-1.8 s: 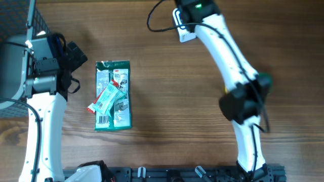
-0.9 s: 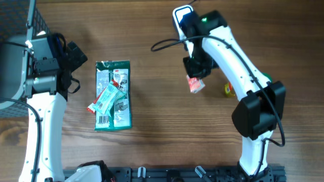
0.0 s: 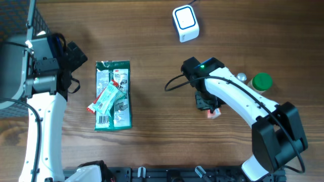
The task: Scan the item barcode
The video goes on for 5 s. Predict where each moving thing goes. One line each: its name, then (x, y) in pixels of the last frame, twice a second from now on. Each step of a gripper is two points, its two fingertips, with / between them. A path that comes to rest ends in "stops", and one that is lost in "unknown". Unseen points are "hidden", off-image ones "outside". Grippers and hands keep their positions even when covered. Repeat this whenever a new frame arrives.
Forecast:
robot's right gripper: (215, 106)/(215, 106) (211, 103)/(216, 102) (191, 96)/(204, 94) (137, 87)/(151, 87) (110, 94)/(126, 95) (109, 98)/(123, 100) (109, 98)/(121, 100) (111, 98)/(119, 100) (114, 100)/(117, 100) (114, 100)/(115, 100) (112, 98)/(112, 98)

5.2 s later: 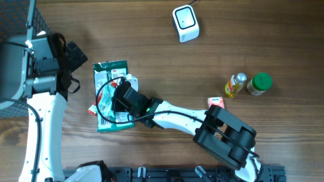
light teal wipes packet: (109, 99) (123, 98) (139, 94) (146, 97) (149, 99) (149, 101) (150, 102) (150, 98) (150, 96) (150, 95) (147, 94)
robot's right gripper: (113, 99)/(114, 99) (129, 98)/(130, 98) (144, 92)/(145, 93) (146, 94)/(160, 97) (146, 86)/(146, 86) (140, 102)/(140, 102) (141, 94)/(142, 94) (150, 118)/(150, 118) (143, 96)/(143, 96) (148, 111)/(148, 111) (146, 92)/(146, 92)

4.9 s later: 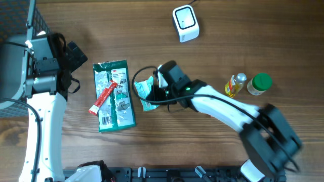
light teal wipes packet: (147, 94) (148, 94) (146, 94) (145, 94) (141, 93) (140, 93) (139, 93) (140, 94) (140, 94) (142, 93) (156, 103)
robot's right gripper: (147, 99)/(147, 99) (156, 97)/(156, 97) (159, 97)/(159, 97) (150, 89)/(150, 89) (152, 99)/(152, 99) (141, 90)/(141, 90) (142, 100)/(143, 100) (136, 83)/(139, 83) (130, 83)/(138, 80) (140, 88)/(149, 85) (159, 101)/(166, 99)

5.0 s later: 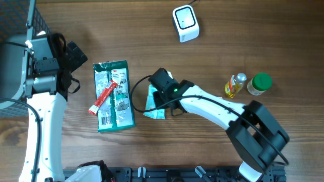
robot's right gripper: (159, 101)/(166, 99) (167, 104)/(173, 104) (168, 113)/(171, 113) (158, 115)/(162, 116) (146, 115)/(151, 116) (160, 90)/(169, 87) (162, 96)/(173, 92) (161, 102)/(170, 99) (160, 101)/(169, 100) (159, 101)/(168, 101) (158, 103)/(162, 103)

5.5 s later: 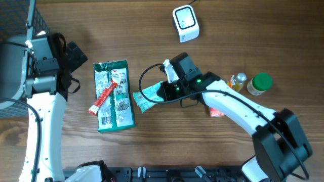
light teal wipes packet: (150, 97) (154, 70) (159, 42) hidden hidden (193, 7) (193, 9) (193, 8) (191, 13) (189, 20) (186, 50)
robot's right gripper: (158, 93)/(159, 93) (158, 79)/(159, 78) (172, 32)/(174, 30) (183, 9)/(184, 8) (192, 4)/(193, 3) (195, 6)/(196, 5) (195, 10)/(196, 8) (195, 10)/(196, 9) (193, 16)/(194, 15) (189, 19)/(190, 18) (195, 24)/(196, 22)

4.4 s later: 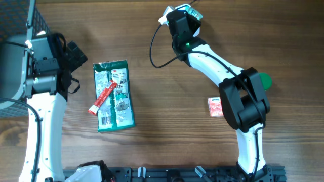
pink tissue pack: (216, 107) (216, 107) (216, 107) (217, 108) (218, 108) (218, 108) (218, 108) (227, 110) (229, 110) stops
light teal wipes packet: (189, 14) (186, 44) (187, 80) (192, 101) (193, 102) (193, 102) (193, 102) (208, 105) (212, 104) (213, 103) (213, 101)
robot's right gripper: (189, 19)/(190, 18) (193, 16)/(194, 15) (191, 84)/(192, 83) (194, 93)/(197, 89) (185, 79)/(187, 78) (168, 84)/(168, 84) (176, 96)/(176, 96) (201, 102)/(202, 102) (183, 81)/(184, 81) (110, 86)/(126, 81) (96, 98)/(111, 92)

